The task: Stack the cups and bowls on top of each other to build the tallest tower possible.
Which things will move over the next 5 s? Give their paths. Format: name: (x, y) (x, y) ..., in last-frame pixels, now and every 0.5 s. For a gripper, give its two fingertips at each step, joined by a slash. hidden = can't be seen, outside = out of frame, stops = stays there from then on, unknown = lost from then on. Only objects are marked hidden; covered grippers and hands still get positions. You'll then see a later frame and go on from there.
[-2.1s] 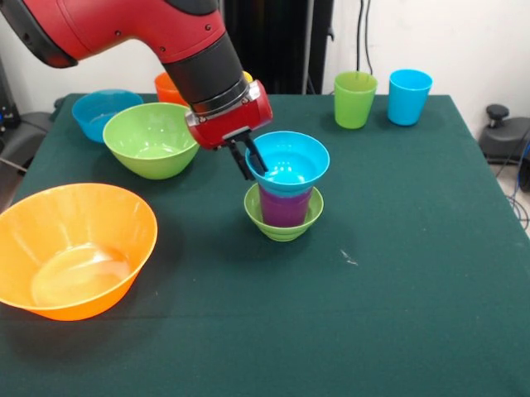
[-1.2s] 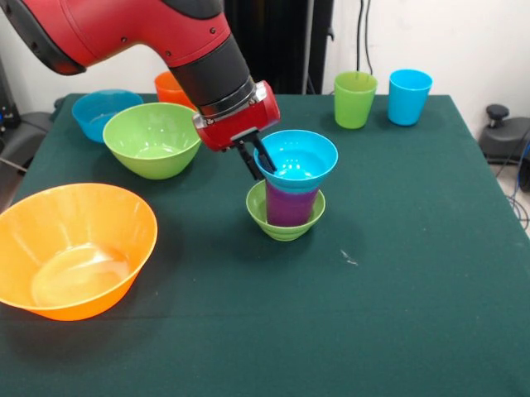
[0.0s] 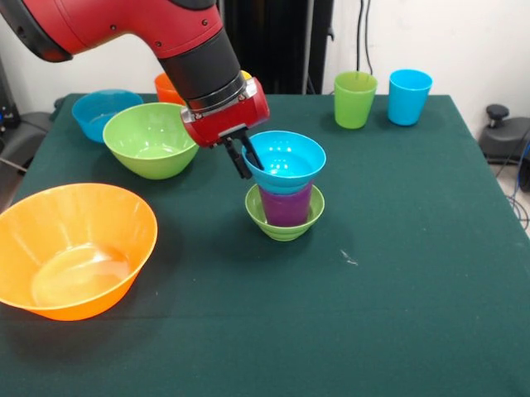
gripper: (257, 174)/(257, 174) (259, 175)/(259, 175) (259, 175)/(259, 175) (260, 175)/(259, 175) (273, 169)/(246, 181) (273, 169)/(246, 181) (273, 149)/(245, 161) (269, 129)/(240, 141) (248, 114)/(215, 124) (274, 94)/(239, 102) (327, 91)/(293, 99)

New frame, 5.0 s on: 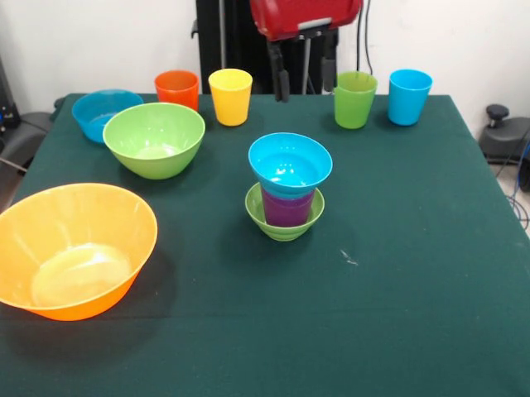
gripper: (327, 91)/(293, 99) (332, 94)/(299, 101) (335, 88)/(304, 94) (353, 72)/(323, 76) (366, 75)/(337, 78) (375, 78)/(346, 79) (357, 76)/(329, 75) (340, 75)/(311, 72) (333, 73)/(305, 70) (350, 69)/(322, 67) (356, 69)/(330, 67)

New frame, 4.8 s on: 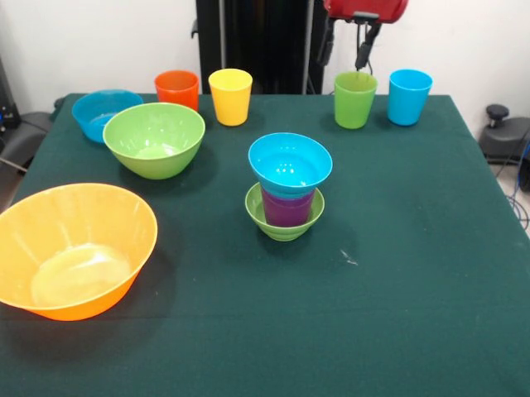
gripper: (357, 68)/(330, 66) (352, 72)/(326, 69) (346, 83)/(320, 80) (357, 88)/(333, 85) (357, 89)/(333, 87) (340, 98)/(316, 96) (337, 107)/(313, 106) (343, 96)/(317, 95) (343, 75)/(316, 74) (369, 91)/(343, 93) (375, 98)/(350, 101)

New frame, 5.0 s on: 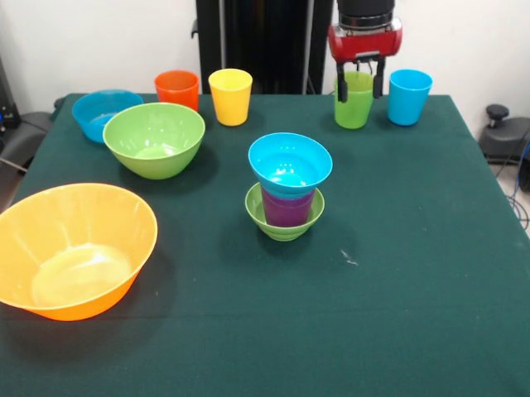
gripper: (375, 98)/(350, 101) (361, 76)/(335, 80) (370, 51)/(345, 55) (397, 36)/(374, 39) (362, 36)/(339, 35) (341, 49)/(318, 47) (341, 63)/(319, 61) (331, 71)/(309, 70) (333, 78)/(312, 77) (344, 78)/(322, 78) (347, 72)/(325, 72)

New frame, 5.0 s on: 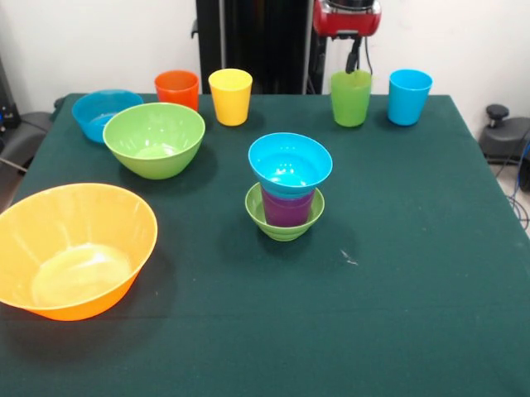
gripper: (347, 72)/(325, 72) (342, 57)/(317, 57) (352, 59)/(329, 59) (359, 68)/(337, 69) (350, 84)/(328, 85) (346, 92)/(325, 93) (342, 98)/(320, 98) (336, 98)/(315, 98) (328, 99)/(325, 99) (328, 100)/(328, 100) (324, 102)/(323, 102)

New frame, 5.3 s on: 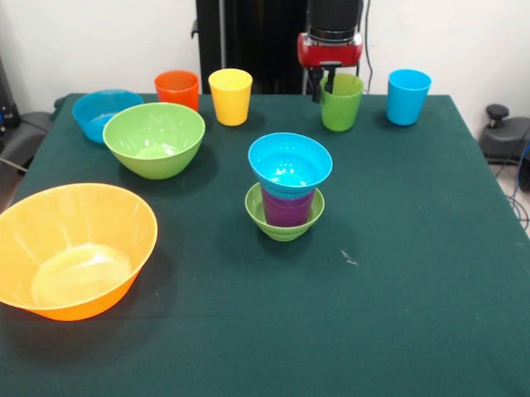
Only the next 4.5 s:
green cup: (341, 102) (342, 105) (332, 89) (336, 74) (361, 61) (385, 68) (392, 93) (395, 88) (402, 54) (384, 48)
gripper: (324, 102)/(324, 102) (325, 99)/(325, 99) (313, 83)/(313, 83) (315, 64)/(315, 64) (339, 51)/(339, 51) (363, 62)/(363, 62) (368, 90)/(368, 90) (372, 87)/(372, 87) (377, 52)/(377, 52) (355, 41)/(355, 41)

